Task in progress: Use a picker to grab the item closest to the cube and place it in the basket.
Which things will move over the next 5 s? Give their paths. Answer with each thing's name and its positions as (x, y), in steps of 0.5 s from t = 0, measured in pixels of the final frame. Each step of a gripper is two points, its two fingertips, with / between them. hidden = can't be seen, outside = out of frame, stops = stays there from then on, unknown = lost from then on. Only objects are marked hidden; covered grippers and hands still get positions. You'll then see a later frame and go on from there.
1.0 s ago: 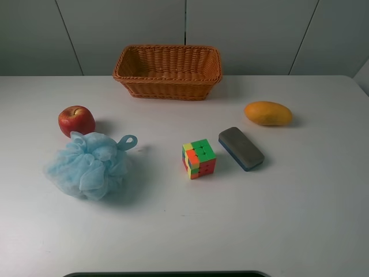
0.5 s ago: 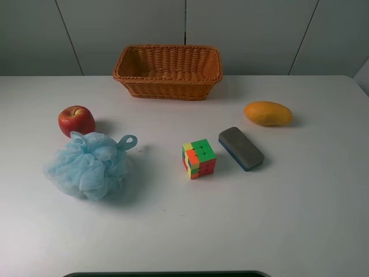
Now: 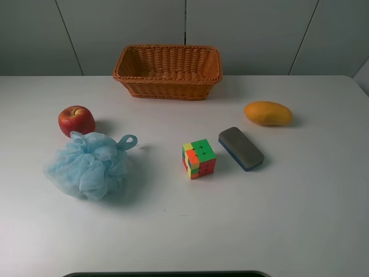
grey and blue board eraser: (242, 149) (242, 149) (242, 149) (242, 149) (242, 149) (241, 150) (238, 155) (239, 76) hidden (155, 48) (156, 64)
black robot gripper: outside outside outside (225, 155)/(257, 136) (221, 163)/(254, 144) (224, 161)/(251, 145) (228, 157)/(247, 147) (228, 83)/(247, 73) outside (145, 53)/(161, 46) (142, 51)/(156, 48)

